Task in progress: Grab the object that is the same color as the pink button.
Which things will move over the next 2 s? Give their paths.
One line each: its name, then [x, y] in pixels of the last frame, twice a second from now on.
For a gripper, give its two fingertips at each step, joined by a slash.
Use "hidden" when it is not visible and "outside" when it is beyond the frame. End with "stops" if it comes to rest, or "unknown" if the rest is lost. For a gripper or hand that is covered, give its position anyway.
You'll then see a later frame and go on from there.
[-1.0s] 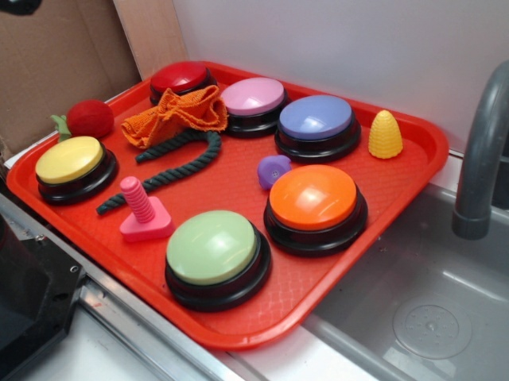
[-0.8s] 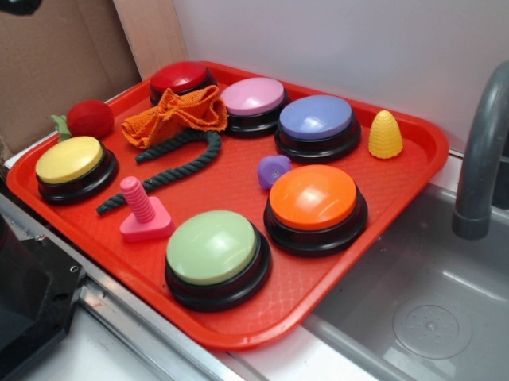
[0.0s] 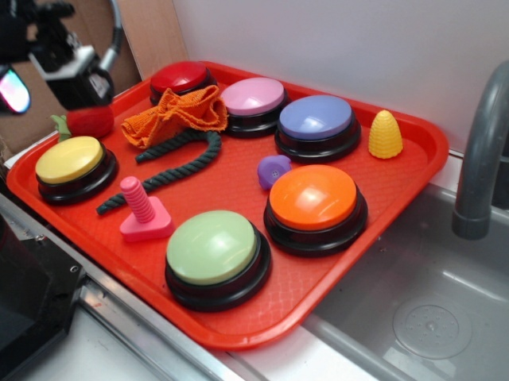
robot's right gripper: [30, 107]/[94, 99] [74, 177]/[144, 158] [110, 208]/[175, 192] [132, 207]/[179, 194] [144, 209]/[175, 200]

